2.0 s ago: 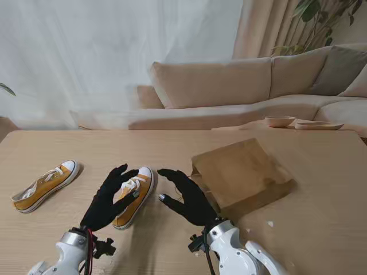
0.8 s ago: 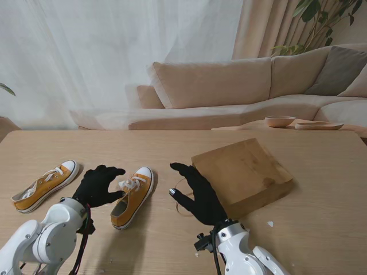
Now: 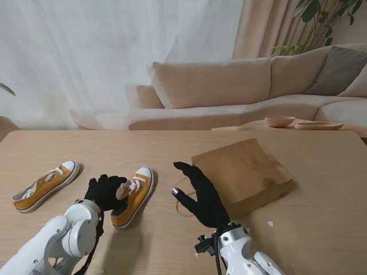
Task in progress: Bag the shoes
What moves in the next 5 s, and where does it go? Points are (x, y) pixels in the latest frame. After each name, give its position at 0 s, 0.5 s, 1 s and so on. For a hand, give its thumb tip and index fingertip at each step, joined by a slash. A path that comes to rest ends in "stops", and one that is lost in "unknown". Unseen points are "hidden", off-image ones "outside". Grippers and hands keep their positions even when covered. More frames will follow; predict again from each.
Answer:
yellow canvas sneaker: (132, 198) (135, 195) (127, 198) (90, 191) (66, 197) (55, 199) (55, 199) (53, 200) stops
left hand: (126, 203)/(126, 180) (127, 198)/(127, 183) (120, 193)/(118, 182) (85, 189)/(82, 177) (60, 194)/(56, 183) (48, 197)/(43, 186) (48, 197)/(44, 186) (44, 199)/(39, 188) (42, 199)/(37, 186) (37, 201)/(31, 185) (38, 203)/(30, 190)

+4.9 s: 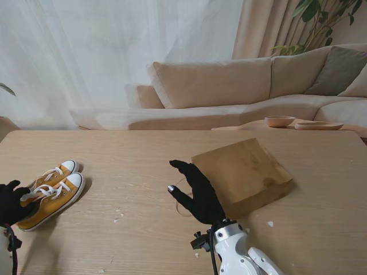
yellow canvas sneaker: (52, 202) (53, 203) (56, 202) (62, 198) (74, 195) (85, 199) stops
yellow canvas sneaker: (46, 186) (46, 186) (48, 186) (52, 183) (67, 179) (79, 181) stops
left hand: (38, 203)/(30, 190) (39, 203)/(32, 191) (43, 202)/(37, 189) (50, 198)/(44, 185) (63, 192)/(57, 180) (73, 180)/(72, 170) (75, 180)/(76, 171) (66, 192)/(65, 183) (66, 196)/(65, 185) (71, 197)/(69, 183) (76, 198)/(73, 181)

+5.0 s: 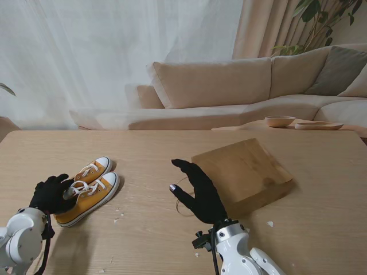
yellow canvas sneaker: (87, 199) (92, 197) (98, 195) (105, 193) (111, 193) (118, 197) (124, 201) (124, 202) (129, 207) (140, 211) (152, 210)
yellow canvas sneaker: (81, 181) (85, 178) (93, 176) (102, 173) (112, 171) (120, 173) (125, 176) (126, 176) (130, 182) (142, 187) (153, 186)
brown paper bag: (239, 179) (239, 179) (239, 179) (239, 179) (239, 179) (239, 179) (239, 179) (239, 179) (238, 179) (232, 179) (232, 179)
left hand: (76, 198)/(73, 181) (81, 194)/(78, 178) (88, 190)/(86, 176) (93, 186)/(91, 172) (98, 186)/(97, 171) (105, 190)/(105, 175) (111, 194)/(111, 178) (112, 194)/(112, 178) (117, 198)/(119, 182) (130, 201)/(131, 186) (142, 199)/(144, 184)
right hand: (171, 187)/(172, 161) (170, 186)/(172, 161) (171, 186)/(171, 160) (171, 186)/(172, 160) (175, 189)/(174, 168) (183, 191)/(179, 173) (189, 188)/(182, 170) (190, 184)/(182, 178) (182, 172)/(179, 169) (179, 162)/(179, 159) (178, 162)/(178, 158)

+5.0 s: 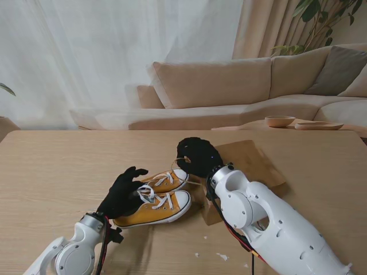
yellow canvas sneaker: (152, 210) (164, 209) (172, 205) (176, 205) (179, 205) (183, 206) (186, 204) (187, 203) (186, 204) (187, 204) (189, 203)
yellow canvas sneaker: (153, 186) (163, 186) (170, 183) (173, 184) (176, 184) hidden hidden hidden hidden hidden hidden
brown paper bag: (232, 179) (225, 182) (212, 184) (206, 184) (201, 185) (193, 188) (190, 188) (187, 188) stops
left hand: (142, 199)/(144, 184) (155, 199)/(156, 184) (164, 197)/(164, 181) (167, 198)/(167, 182) (172, 199)/(171, 183) (174, 201)/(173, 184) (176, 199)/(174, 182) (177, 199)/(174, 182) (174, 200)/(171, 181) (174, 199)/(171, 181) (178, 199)/(174, 180)
right hand: (178, 162)/(178, 158) (171, 164)/(173, 160) (158, 165)/(159, 162) (154, 161)/(155, 157) (148, 161)/(149, 158) (136, 167)/(137, 163) (130, 168)/(130, 164) (122, 182)/(121, 179) (135, 179)/(134, 175) (137, 180)/(136, 176) (129, 185)/(128, 182)

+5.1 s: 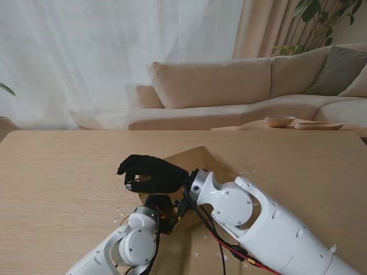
left hand: (178, 199)/(175, 179) (179, 200)/(175, 180) (174, 203)/(172, 183) (167, 209)/(166, 188) (151, 215)/(157, 198) (131, 209)/(136, 190) (128, 202)/(133, 177) (127, 210)/(133, 183) (141, 211)/(144, 184) (143, 205)/(143, 178) (144, 205)/(144, 179)
right hand: (127, 186)/(126, 183) (127, 187)/(127, 183) (133, 183)/(133, 180) (138, 182)/(139, 178) (142, 177)/(142, 173) (147, 175)/(143, 165) (159, 181)/(151, 156) (160, 198)/(157, 172) (159, 203)/(159, 176) (164, 202)/(163, 175) (164, 202)/(165, 174)

